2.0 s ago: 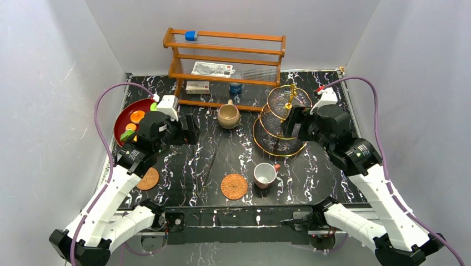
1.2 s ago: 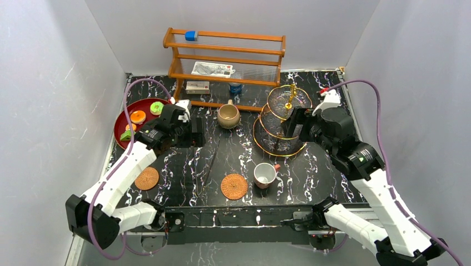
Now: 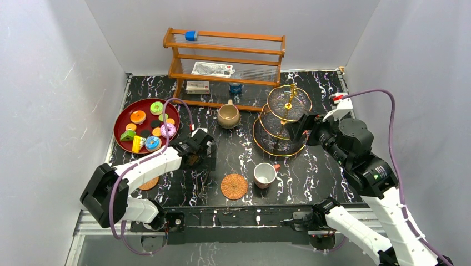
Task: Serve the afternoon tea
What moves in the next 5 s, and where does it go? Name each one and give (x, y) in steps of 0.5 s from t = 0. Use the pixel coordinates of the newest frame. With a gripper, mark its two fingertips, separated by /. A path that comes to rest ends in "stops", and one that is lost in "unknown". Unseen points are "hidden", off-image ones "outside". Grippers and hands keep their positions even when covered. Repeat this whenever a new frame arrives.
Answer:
metal tongs: (211, 162) (211, 162) (211, 162) (209, 163) (205, 161) (202, 154) (198, 146) (189, 138) (172, 134) stops
robot's left gripper: (191, 166)/(210, 168) (191, 165)/(208, 166) (194, 165)/(210, 165) (195, 164)/(209, 164) (194, 162)/(208, 162) (196, 154)/(210, 155) (188, 147)/(202, 147) (172, 137)/(187, 136) (161, 138)/(175, 136) stops

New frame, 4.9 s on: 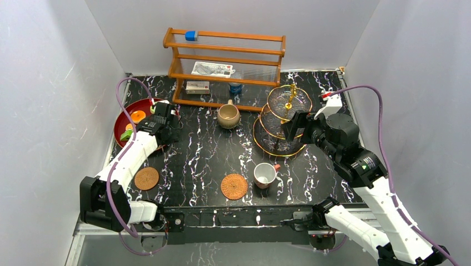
metal tongs: (169, 133) (169, 132) (168, 132) (167, 134) (172, 131) (187, 114) (215, 105) (237, 108) (256, 121) (267, 125) (269, 123)
pink donut: hidden hidden hidden hidden (180, 117) (202, 98) (240, 84) (268, 88) (286, 104) (297, 112) (298, 108)
robot's left gripper: (161, 141)/(175, 139) (160, 140)/(173, 138) (161, 141)/(173, 140) (162, 141)/(172, 139) (167, 131)/(176, 130) (185, 115)/(193, 114) (215, 102)/(222, 103) (238, 105)/(244, 107) (254, 121)/(260, 124) (265, 125)/(273, 129) (268, 121)/(275, 125)
robot's right gripper: (281, 124)/(304, 123) (281, 125)/(303, 124) (282, 125)/(304, 124) (282, 125)/(304, 124) (283, 125)/(305, 124) (286, 123)/(309, 123) (292, 122)/(315, 122) (306, 119)/(329, 120) stops

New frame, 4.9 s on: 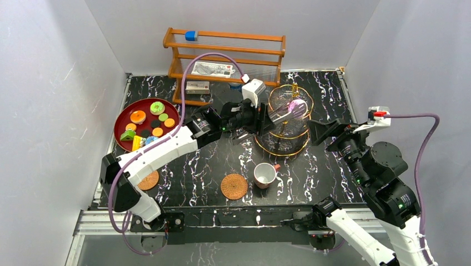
metal tongs: (269, 123) (272, 122) (274, 121) (271, 120) (254, 138) (233, 145) (232, 144) (232, 144) (232, 144) (231, 145) (228, 145)
robot's left gripper: (267, 122)/(275, 126) (270, 119)/(278, 124) (268, 117)/(279, 124) (264, 115)/(276, 121) (257, 114)/(269, 120) (235, 121)/(248, 126) (209, 136)/(222, 142) (211, 138)/(219, 141) (218, 143)/(223, 145) (222, 145)/(225, 146) (220, 143)/(220, 143)
robot's right gripper: (308, 119)/(330, 120) (308, 119)/(330, 120) (308, 119)/(330, 120) (308, 119)/(330, 121) (305, 120)/(327, 120) (299, 121)/(321, 121) (296, 122)/(317, 123) (294, 123)/(315, 123) (296, 123)/(317, 122) (300, 123)/(321, 123) (302, 124)/(323, 124)

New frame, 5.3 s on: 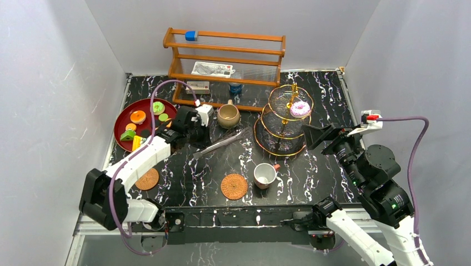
metal tongs: (223, 142) (208, 142) (206, 146) (204, 150) (201, 154) (200, 157) (199, 157) (198, 157) (198, 157) (195, 146) (185, 127)
robot's left gripper: (211, 143)/(211, 143) (194, 143)/(194, 143) (189, 151)/(189, 151) (190, 156)/(192, 156) (188, 152)/(207, 152) (191, 151)/(209, 154) (193, 153)/(205, 155) (191, 154)/(205, 156) (193, 156)/(204, 158) (191, 146)/(202, 147) (188, 135)/(197, 136)
robot's right gripper: (302, 124)/(324, 124) (302, 123)/(323, 124) (301, 123)/(323, 123) (301, 123)/(323, 123) (301, 123)/(323, 123) (301, 123)/(323, 123) (302, 123)/(323, 123) (301, 124)/(323, 123) (301, 123)/(323, 123) (300, 124)/(321, 123) (285, 124)/(306, 124)

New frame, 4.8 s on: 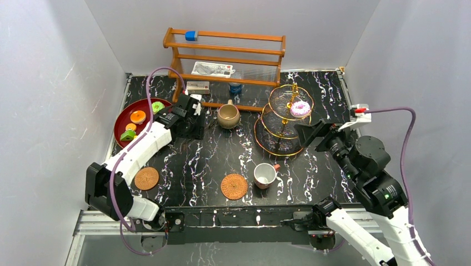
metal tongs: (193, 132) (177, 122) (160, 117) (155, 116) (155, 115) (156, 114) (156, 114) (157, 118) (157, 118) (157, 115) (158, 110)
robot's left gripper: (191, 135)/(201, 137) (180, 126)/(189, 127) (155, 121)/(163, 120) (150, 118)/(158, 116) (150, 118)/(159, 115) (150, 114)/(160, 112) (152, 116)/(161, 113) (153, 118)/(163, 116) (153, 118)/(163, 116) (153, 116)/(161, 114) (152, 114)/(160, 112)
robot's right gripper: (295, 123)/(316, 123) (282, 126)/(302, 125) (284, 126)/(305, 123) (285, 124)/(305, 121) (282, 121)/(303, 118) stops

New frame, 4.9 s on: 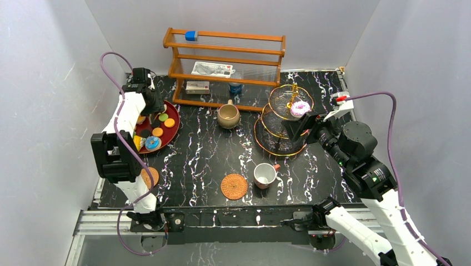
metal tongs: (158, 111) (165, 103) (195, 103) (225, 108) (237, 114) (242, 117) (245, 116) (247, 116) (245, 113) (236, 110) (211, 108)
green donut: (160, 106) (174, 93) (213, 91) (248, 95) (260, 106) (267, 110) (270, 111) (274, 113) stops
robot's left gripper: (152, 114)/(160, 112) (158, 106)/(165, 104) (195, 102)/(201, 102) (224, 109)/(229, 110) (236, 116)/(242, 117) (244, 119)/(250, 121) (247, 118)/(253, 119) (248, 117)/(256, 119) (247, 117)/(256, 119) (236, 110)/(245, 113) (209, 113)/(219, 114)
robot's right gripper: (282, 120)/(303, 116) (284, 118)/(306, 116) (288, 115)/(311, 113) stops

